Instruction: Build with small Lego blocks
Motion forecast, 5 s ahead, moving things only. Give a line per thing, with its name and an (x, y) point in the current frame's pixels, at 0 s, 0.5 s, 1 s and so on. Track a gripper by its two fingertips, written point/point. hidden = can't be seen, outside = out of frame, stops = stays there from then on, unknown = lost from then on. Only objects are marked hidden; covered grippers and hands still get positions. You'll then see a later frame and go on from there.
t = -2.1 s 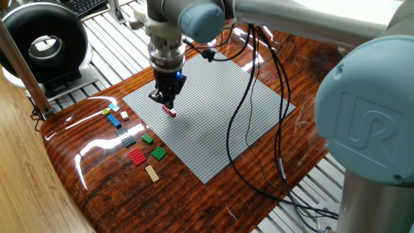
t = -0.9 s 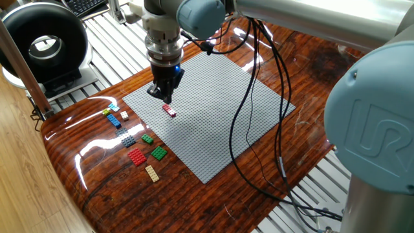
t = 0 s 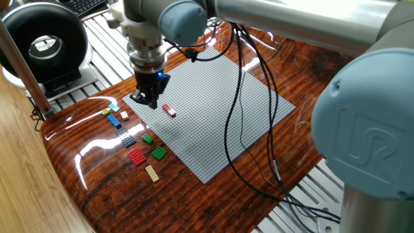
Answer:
gripper: (153, 106)/(154, 106) (142, 114)/(157, 101) (133, 115)/(148, 104) (132, 115)/(147, 104) (122, 114)/(137, 105) (119, 114)/(134, 105) (113, 113)/(128, 105) (110, 112)/(125, 105) (109, 112)/(123, 105) (113, 110)/(125, 104) (121, 111)/(135, 104)

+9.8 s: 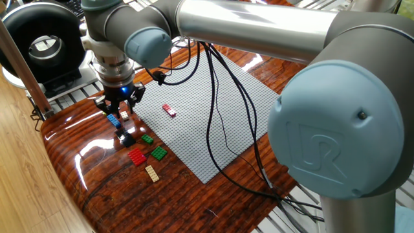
small white Lego brick: (125, 116) (125, 116) (125, 116) (125, 116) (125, 116) (127, 115) (127, 115) (127, 115) (127, 115) (154, 105) (167, 101)
gripper: (120, 115)/(132, 110) (120, 115)/(132, 110) (122, 115)/(128, 113) (126, 114)/(126, 114) (129, 113)/(129, 113) (130, 112)/(130, 111) (134, 107)/(134, 107) (147, 104)/(147, 104) (163, 98)/(163, 98) (169, 98)/(169, 98) (165, 100)/(166, 100)

